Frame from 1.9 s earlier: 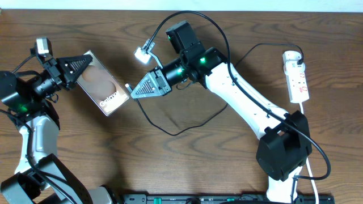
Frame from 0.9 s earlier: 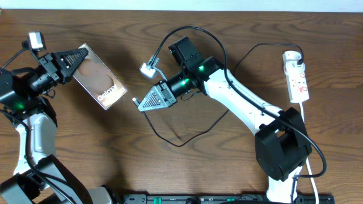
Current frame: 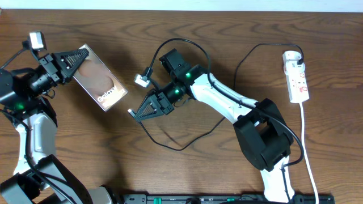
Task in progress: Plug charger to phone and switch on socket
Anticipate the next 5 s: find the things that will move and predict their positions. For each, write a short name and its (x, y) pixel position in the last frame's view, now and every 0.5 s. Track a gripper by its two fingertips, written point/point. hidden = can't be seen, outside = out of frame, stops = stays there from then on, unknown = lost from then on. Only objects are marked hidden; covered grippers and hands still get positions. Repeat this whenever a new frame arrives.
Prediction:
robot's left gripper: (87, 52)/(87, 52) (95, 53)/(95, 53) (94, 52)/(94, 51) (93, 51)/(93, 51) (93, 51)/(93, 51) (94, 51)/(94, 51) (94, 52)/(94, 52) (94, 52)/(94, 52) (94, 51)/(94, 51) (93, 51)/(93, 51) (98, 48)/(98, 48)
robot's right gripper: (135, 119)/(135, 119) (133, 116)/(133, 116) (130, 116)/(130, 116) (129, 115)/(129, 115) (129, 113)/(129, 113) (128, 112)/(128, 112) (128, 111)/(128, 111) (129, 110)/(129, 110) (129, 110)/(129, 110) stops

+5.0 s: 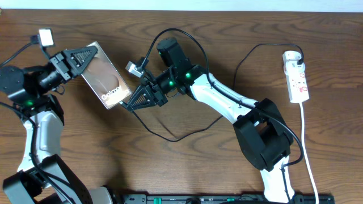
Galaxy smartphone: (103, 75) (104, 75) (105, 74) (91, 73) (78, 74) (75, 76) (76, 77) (76, 78) (78, 77) (79, 77) (86, 77)
black charger cable: (216, 120) (216, 120) (216, 120) (216, 120) (245, 121) (264, 121) (268, 121) (263, 123) (250, 125) (237, 127) (226, 124)
robot's left gripper: (97, 49)/(97, 49) (101, 47)/(101, 47) (99, 47)/(99, 47) (82, 46)/(82, 46) (62, 49)/(62, 49) (63, 50)/(64, 50) (64, 51)/(64, 51) (65, 52)/(65, 52) (65, 52)/(65, 52) (65, 52)/(65, 52) (78, 50)/(78, 50)
robot's right gripper: (127, 108)/(127, 108) (127, 108)/(127, 108) (127, 108)/(127, 108) (127, 107)/(127, 107) (162, 104)/(162, 104) (209, 112)/(209, 112) (207, 119)/(207, 119) (206, 125)/(206, 125) (205, 128)/(205, 128) (149, 117)/(149, 117) (134, 126)/(134, 126)

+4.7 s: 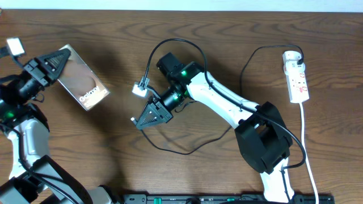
Galaxy smartphone: (79, 77) (94, 76) (108, 77) (114, 77) (116, 75) stops
black charger cable: (230, 127) (225, 123) (225, 121) stops
robot's left gripper: (69, 51)/(69, 51) (90, 49)/(90, 49) (100, 50)/(100, 50) (111, 50)/(111, 50) (115, 46)/(115, 46) stops
robot's right gripper: (138, 127)/(138, 127) (133, 125)/(133, 125) (137, 117)/(137, 117) (137, 116)/(137, 116) (136, 115)/(136, 115) (136, 114)/(136, 114) (136, 113)/(136, 113) (136, 113)/(136, 113) (135, 112)/(135, 112) (136, 110)/(136, 110) (135, 108)/(135, 108)

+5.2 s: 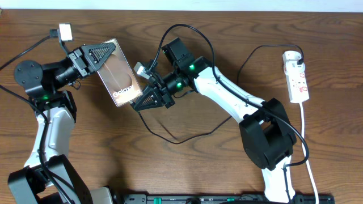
Galaxy smartphone: (117, 73) (117, 72) (117, 71) (113, 70) (97, 70) (77, 73) (70, 74) (65, 76) (63, 76) (56, 78) (50, 80)
black charger cable: (227, 120) (227, 120) (231, 120) (234, 121) stops
robot's left gripper: (114, 46)/(114, 46) (114, 46)/(114, 46) (112, 44)/(112, 44) (112, 43)/(112, 43) (78, 43)/(79, 43) (66, 47)/(66, 47) (59, 49)/(59, 49) (49, 51)/(49, 51) (48, 51)/(48, 51) (33, 56)/(33, 56) (33, 56)/(33, 56)
robot's right gripper: (135, 108)/(135, 108) (135, 107)/(135, 107) (137, 102)/(137, 102) (137, 101)/(137, 101) (140, 98)/(140, 98) (165, 91)/(166, 91) (163, 93)/(171, 91) (165, 95)/(165, 95) (153, 101)/(170, 98) (148, 109)/(166, 104) (143, 106)/(160, 100)

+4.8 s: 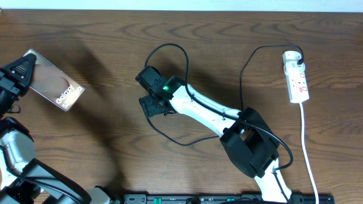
Galaxy smartphone: (50, 80) (50, 80) (50, 80) (50, 80) (50, 80) (50, 80) (51, 81) (61, 80) (84, 74) (106, 66) (108, 68)
black charger cable: (234, 121) (234, 121) (234, 121) (234, 121) (234, 121) (236, 121) (242, 121) (247, 120) (244, 117) (241, 115) (240, 113)
robot's left gripper: (33, 56)/(33, 56) (33, 56)/(33, 56) (33, 56)/(33, 56) (33, 56)/(33, 56) (33, 56)/(33, 56) (33, 56)/(33, 56) (34, 56)/(34, 56) (37, 57)/(37, 57) (90, 48)/(90, 48) (96, 40)/(96, 39) (97, 39)/(97, 39)
robot's right gripper: (148, 110)/(164, 105) (141, 106)/(156, 100) (138, 107)/(151, 101) (136, 110)/(144, 106) (139, 106)/(145, 103) (143, 103)/(144, 103) (150, 106)/(150, 106) (160, 111)/(160, 111) (151, 112)/(151, 112) (145, 108)/(145, 108) (141, 99)/(141, 99)

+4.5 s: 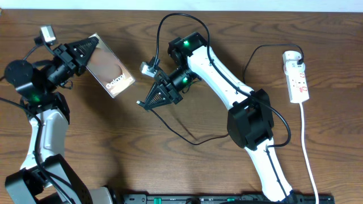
black charger cable: (241, 115) (240, 113) (238, 112) (237, 111) (237, 111) (237, 111) (236, 111) stops
robot's left gripper: (96, 40)/(96, 39) (97, 39)/(97, 39) (102, 47)/(102, 47) (100, 46)/(100, 45) (98, 43)/(98, 43) (100, 44)/(100, 44) (100, 45)/(100, 44) (99, 41)/(99, 40) stops
robot's right gripper: (145, 108)/(145, 108) (141, 99)/(141, 99) (141, 98)/(141, 98) (140, 97)/(140, 97) (140, 97)/(140, 97) (139, 97)/(139, 97) (139, 96)/(139, 96) (139, 96)/(139, 96) (138, 95)/(138, 95) stops

